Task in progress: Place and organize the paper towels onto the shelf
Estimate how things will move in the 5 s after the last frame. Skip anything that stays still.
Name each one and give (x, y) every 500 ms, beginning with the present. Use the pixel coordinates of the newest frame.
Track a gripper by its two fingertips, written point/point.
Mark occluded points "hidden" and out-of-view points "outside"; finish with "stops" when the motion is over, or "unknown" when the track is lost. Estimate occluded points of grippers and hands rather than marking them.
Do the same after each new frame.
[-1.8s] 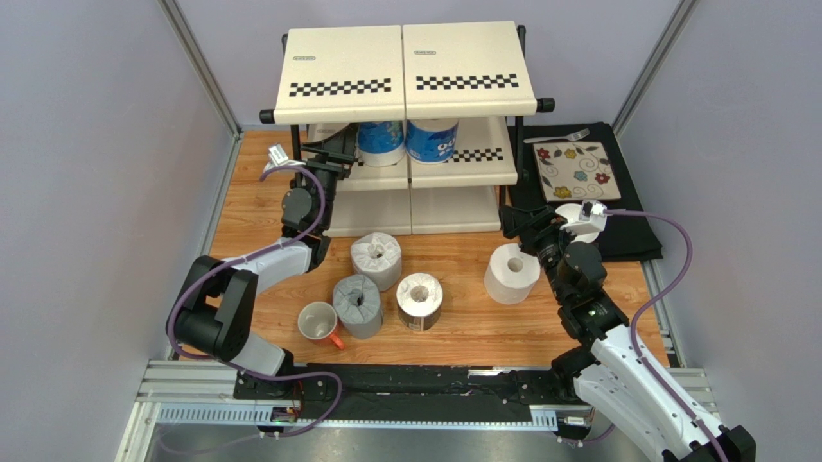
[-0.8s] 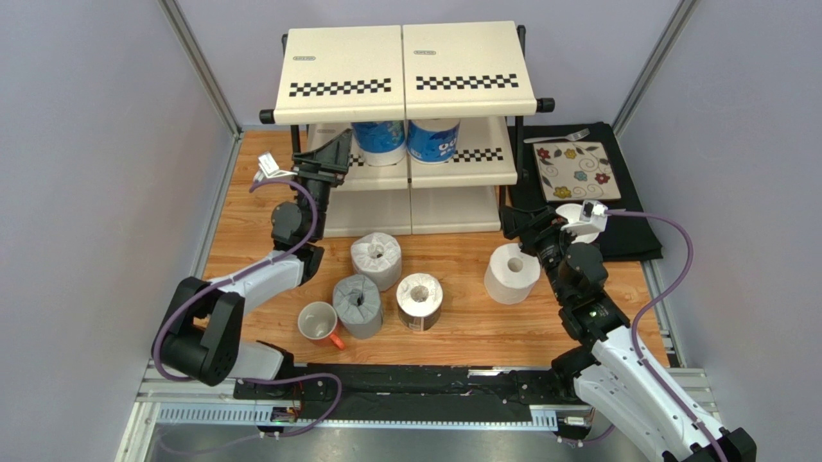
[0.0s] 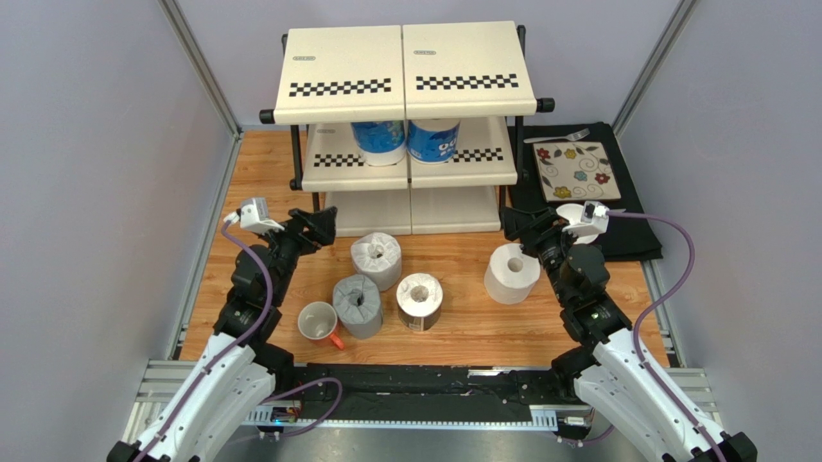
robot's left gripper: (304, 214)/(333, 206) (280, 253)/(316, 248) (270, 262)/(307, 256) (271, 266)/(308, 260) (283, 273)/(319, 272) stops
robot's right gripper: (503, 208)/(526, 219) (501, 213)/(525, 224) (498, 220)/(524, 231) (493, 224)/(520, 235) (488, 229)/(516, 240) (501, 230)/(532, 242) (523, 244)/(555, 259) (517, 261)/(547, 274) (516, 268)/(538, 277) (514, 266)/(536, 276) (523, 265)/(538, 272)

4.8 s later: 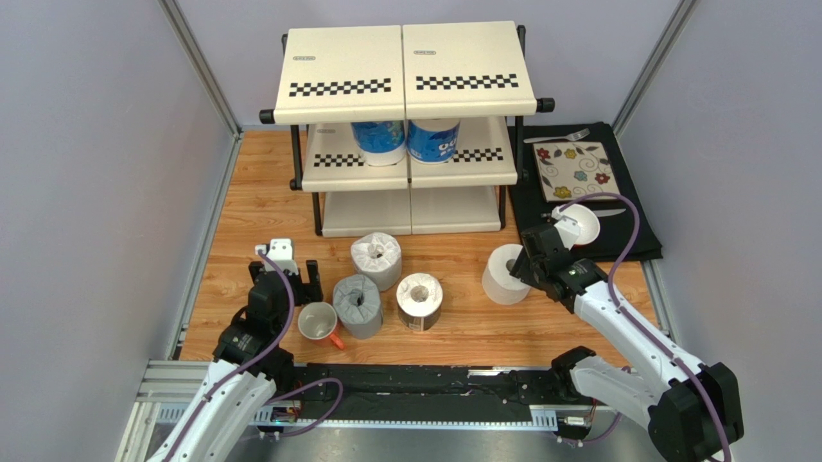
plain white paper roll: (509, 273) (516, 262) (508, 240) (487, 204) (456, 148) (423, 98) (389, 49) (386, 38) stops
robot's right gripper: (517, 268)/(533, 275) (528, 258)/(543, 265) (517, 242)/(533, 247) (510, 195)/(525, 198) (484, 145)/(498, 145) (427, 51)/(444, 50) (403, 32)/(421, 30) (407, 30)/(426, 27) (401, 40)/(421, 37) (398, 31)/(429, 26) (394, 32)/(424, 27)

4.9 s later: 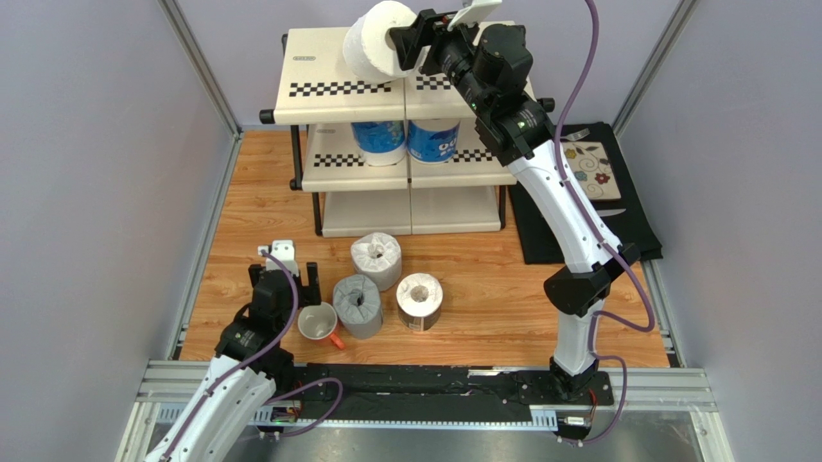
plain white paper roll: (381, 41) (376, 39) (355, 36) stops
white-wrapped paper roll: (376, 261) (376, 261) (376, 261) (376, 261) (376, 261) (376, 261) (376, 261) (376, 261) (379, 261) (386, 241) (412, 181)
robot's right gripper: (396, 29)/(427, 24) (390, 27)/(421, 22) (386, 18)/(418, 13) (380, 105)/(414, 92) (391, 236)/(421, 221) (383, 257)/(413, 244) (381, 245)/(411, 237) (380, 247)/(407, 240) (382, 249)/(400, 244) (393, 233)/(408, 229) (421, 182)/(439, 176)

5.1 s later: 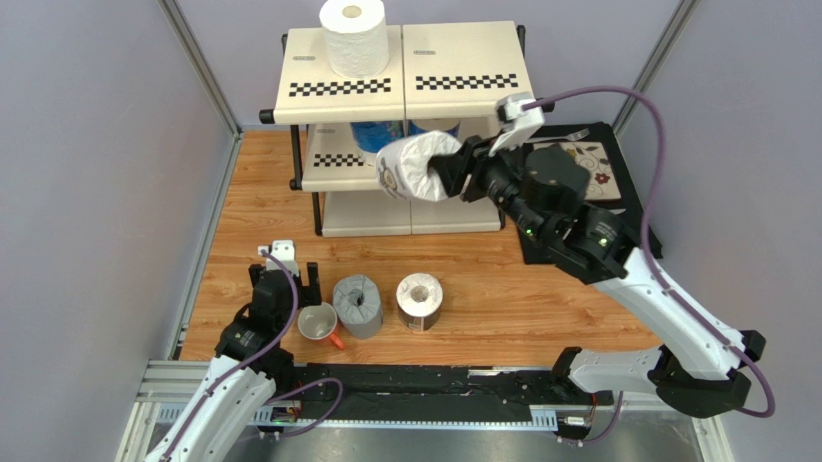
white-wrapped paper roll: (419, 166) (448, 91) (441, 55) (433, 41) stops
robot's left gripper: (278, 281)/(314, 279) (278, 281)/(314, 280) (278, 281)/(314, 280) (278, 281)/(314, 280) (278, 281)/(314, 280) (278, 281)/(314, 280) (278, 281)/(314, 280) (278, 281)/(314, 280) (278, 281)/(314, 280) (249, 253)/(290, 246) (235, 211)/(276, 209)
robot's right gripper: (435, 158)/(453, 152) (459, 72)/(484, 70) (459, 27)/(483, 28) (447, 25)/(469, 26) (445, 27)/(467, 27) (443, 26)/(469, 27) (437, 21)/(467, 22) (440, 9)/(469, 10) (444, 21)/(472, 21) (522, 57)/(551, 54) (511, 97)/(538, 95)

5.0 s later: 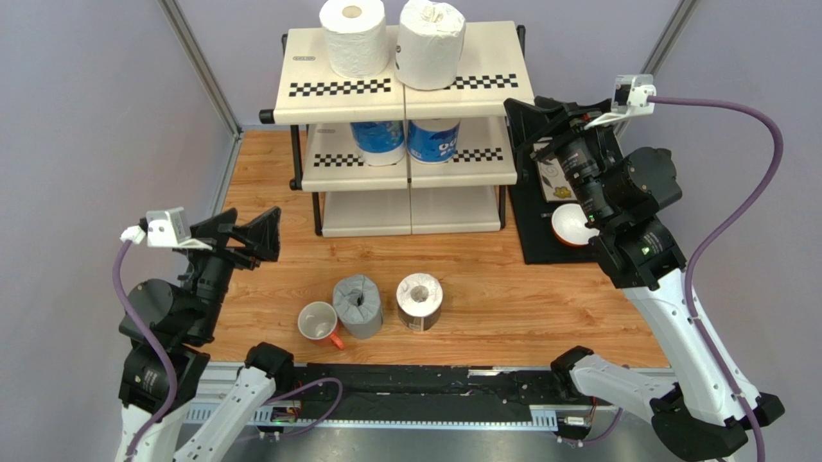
plain white paper roll: (355, 36) (355, 36) (355, 36) (355, 36) (355, 36) (355, 36) (355, 36) (359, 37) (366, 41) stops
robot's left gripper: (237, 206)/(278, 204) (257, 108)/(301, 111) (305, 46)/(348, 47) (308, 14)/(347, 6) (290, 5)/outside (309, 4)/outside (325, 11)/outside (333, 11)/outside (346, 18)/(353, 3) (345, 23)/(353, 8) (306, 17)/(315, 1)
robot's right gripper: (511, 98)/(538, 97) (516, 105)/(544, 103) (514, 110)/(542, 109) (518, 111)/(545, 112) (522, 110)/(549, 112) (516, 115)/(542, 118) (512, 118)/(538, 121) (510, 120)/(535, 123) stops

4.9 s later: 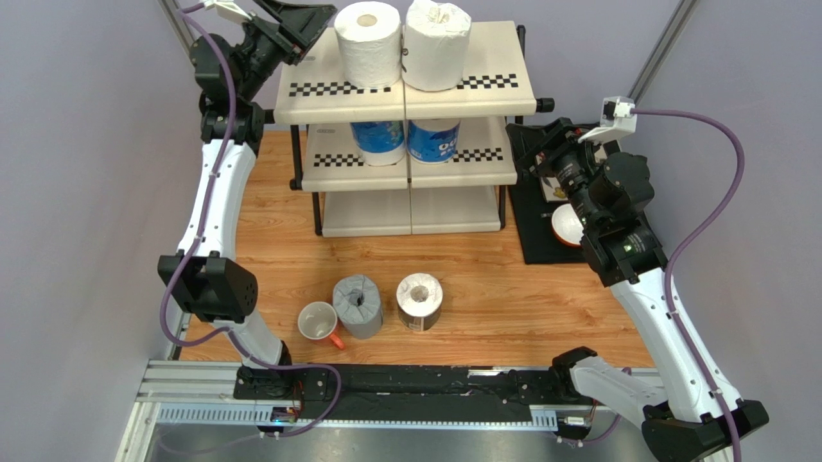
paper roll with dark wrapper: (419, 302) (419, 302) (419, 302) (419, 302) (419, 302) (419, 302) (419, 302) (416, 298) (428, 274) (439, 229) (430, 210)
robot's left gripper: (322, 20)/(330, 4) (268, 64)/(290, 54) (258, 182)/(293, 179) (275, 258)/(309, 255) (279, 272)/(313, 270) (274, 272)/(308, 269) stops
robot's right gripper: (512, 124)/(536, 128) (522, 135)/(546, 138) (487, 186)/(512, 187) (437, 258)/(467, 257) (427, 279)/(451, 277) (423, 286)/(444, 284) (422, 292)/(442, 290) (423, 290)/(433, 289) (436, 269)/(447, 268) (447, 223)/(458, 224) (436, 206)/(446, 207)

